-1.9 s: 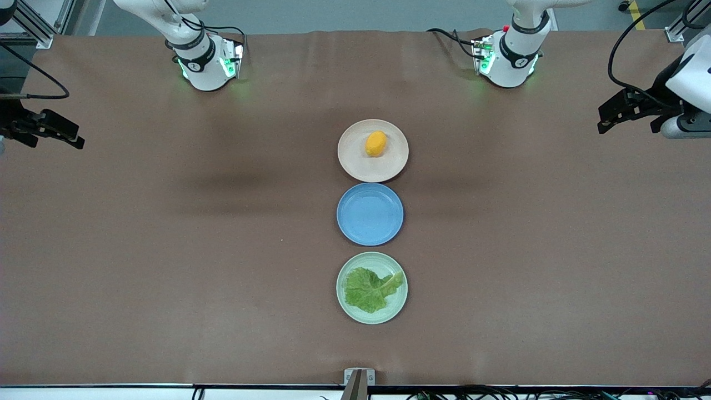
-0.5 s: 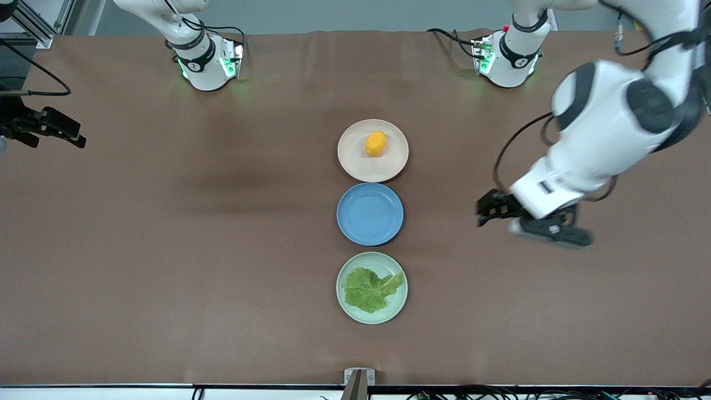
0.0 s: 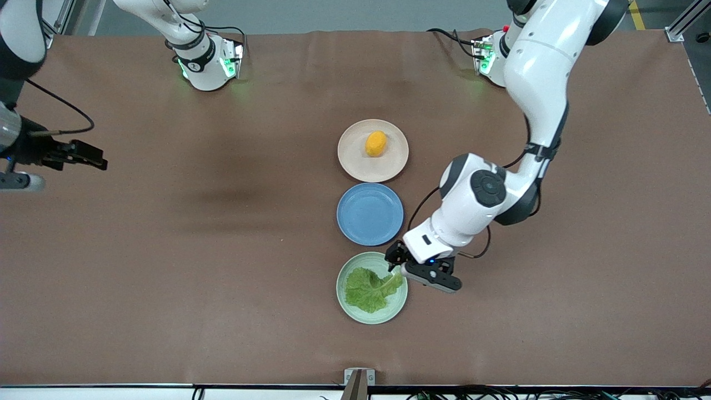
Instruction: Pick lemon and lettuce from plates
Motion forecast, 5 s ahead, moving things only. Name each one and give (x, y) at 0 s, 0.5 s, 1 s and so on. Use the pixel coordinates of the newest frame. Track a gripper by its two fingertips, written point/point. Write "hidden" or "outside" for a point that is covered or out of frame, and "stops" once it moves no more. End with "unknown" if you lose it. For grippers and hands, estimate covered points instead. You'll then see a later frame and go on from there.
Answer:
yellow lemon: (375, 143) (375, 143) (375, 143) (375, 143) (375, 143) (375, 143) (369, 150) (342, 178) (265, 220) (208, 239) (193, 240)
green lettuce leaf: (371, 290) (371, 290) (371, 290) (371, 290) (371, 290) (370, 290) (370, 291) (373, 297) (396, 309) (475, 281) (512, 262)
robot's left gripper: (391, 269)/(423, 281) (382, 272)/(407, 288) (377, 272)/(395, 284) (380, 278)/(396, 290) (380, 279)/(392, 288) (382, 281)/(390, 287) (384, 282)/(389, 286) (389, 289)/(390, 290) (403, 299)/(404, 300) (495, 267)/(496, 267) (553, 245)/(554, 245)
robot's right gripper: (63, 166)/(104, 165) (143, 159)/(179, 168) (267, 131)/(297, 147) (343, 119)/(367, 135) (360, 129)/(383, 143) (362, 133)/(385, 146) (368, 140)/(383, 148) (347, 166)/(364, 174) (260, 217)/(279, 224) (192, 235)/(212, 238) (177, 240)/(196, 240)

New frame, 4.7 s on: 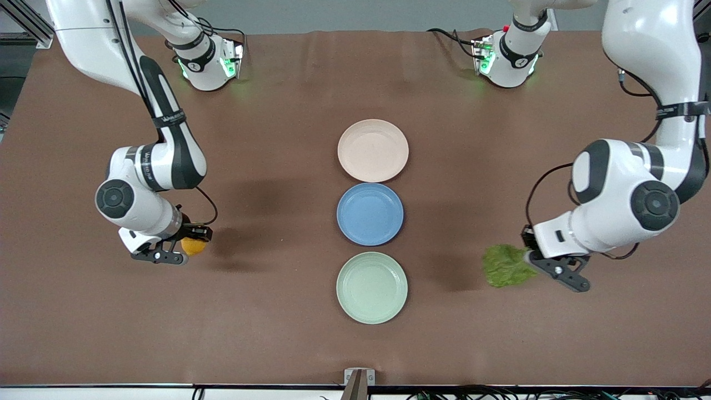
green lettuce leaf: (509, 266) (513, 260) (518, 255) stops
robot's left gripper: (527, 252)/(529, 253) (541, 241)/(543, 241) (532, 235)/(536, 237) (556, 235)/(583, 239) (568, 219)/(607, 217) (614, 198)/(662, 195) (624, 178)/(673, 173) (637, 153)/(688, 146) (620, 129)/(668, 122) (609, 119)/(657, 114) (606, 118)/(654, 114)
robot's right gripper: (186, 236)/(205, 238) (176, 241)/(194, 241) (180, 238)/(198, 238) (182, 233)/(202, 233) (170, 239)/(199, 239) (124, 235)/(158, 235) (67, 214)/(107, 215) (62, 201)/(103, 202) (54, 178)/(95, 178) (51, 161)/(93, 161) (40, 146)/(82, 147)

